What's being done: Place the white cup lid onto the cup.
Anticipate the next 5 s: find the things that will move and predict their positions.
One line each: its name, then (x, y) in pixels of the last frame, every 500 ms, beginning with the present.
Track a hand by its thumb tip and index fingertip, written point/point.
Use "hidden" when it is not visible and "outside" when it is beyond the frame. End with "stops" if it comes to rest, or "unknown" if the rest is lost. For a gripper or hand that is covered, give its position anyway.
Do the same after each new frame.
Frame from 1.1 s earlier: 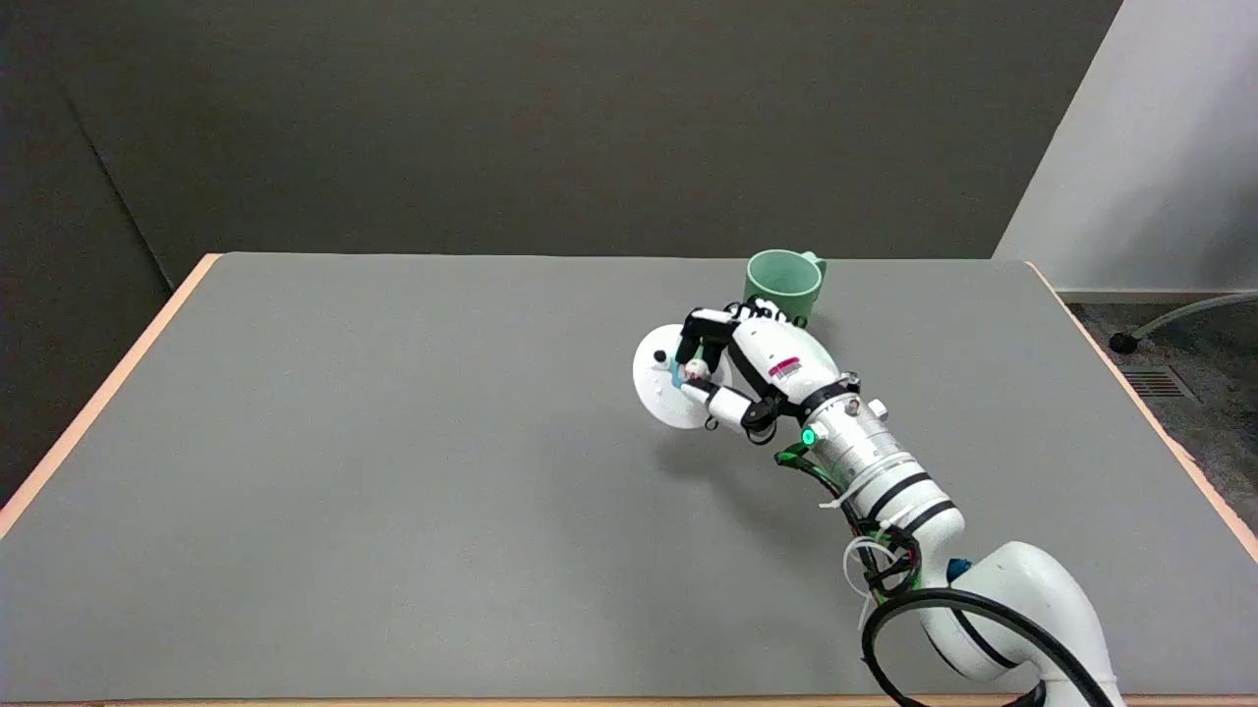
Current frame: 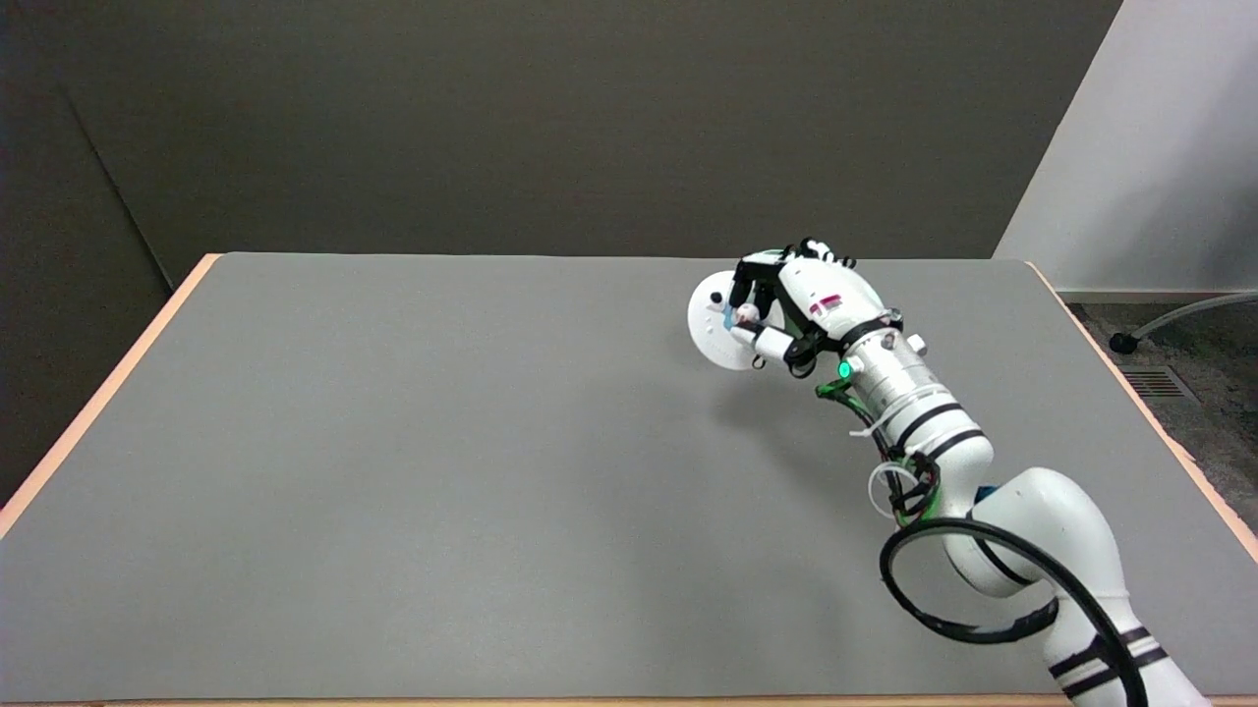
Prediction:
white cup lid: (731, 320) (749, 294) (767, 268) (784, 242) (789, 240) (792, 244) (791, 253) (786, 260) stops
white robot hand: (737, 330)/(735, 302) (754, 303)/(753, 276) (771, 276)/(771, 250) (788, 249)/(788, 224) (793, 248)/(792, 223) (796, 251)/(795, 226) (795, 261)/(794, 236) (790, 270)/(788, 245) (785, 268)/(784, 243) (780, 262)/(780, 236) (779, 255)/(779, 218)

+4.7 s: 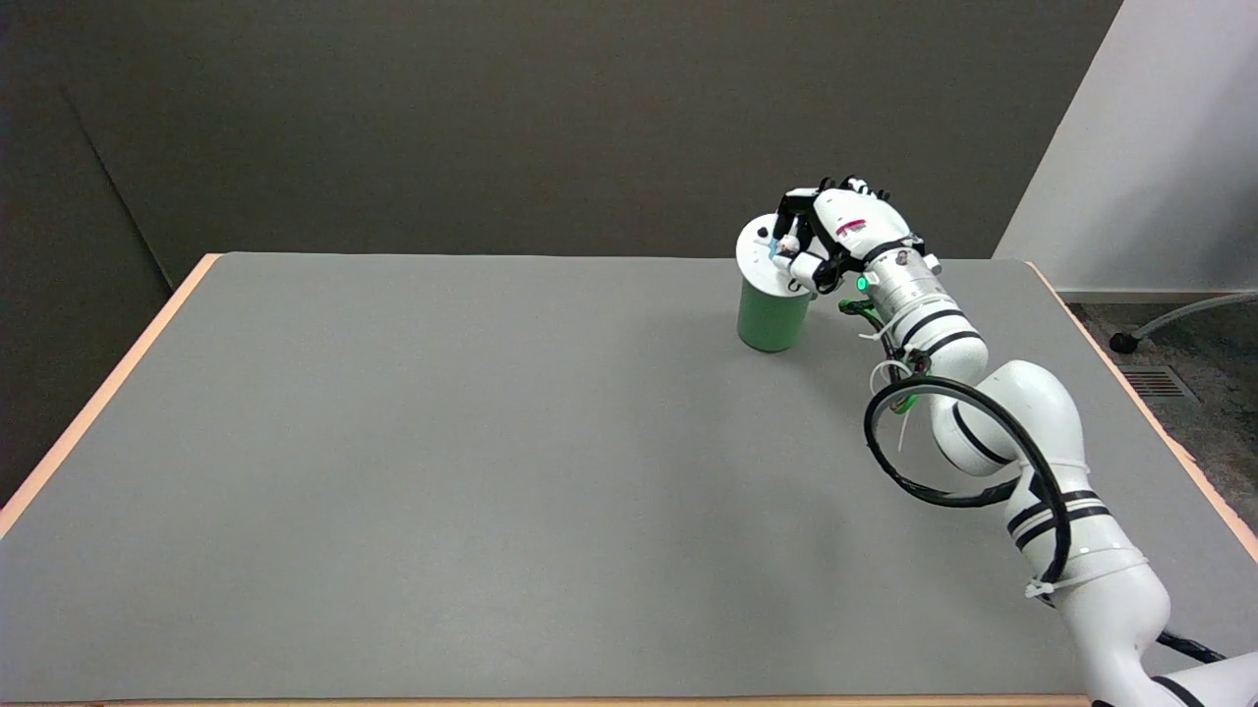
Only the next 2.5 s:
white robot hand: (778, 259)/(778, 234) (779, 252)/(779, 207) (780, 244)/(780, 181) (799, 232)/(801, 161) (863, 217)/(869, 153) (965, 212)/(981, 151)

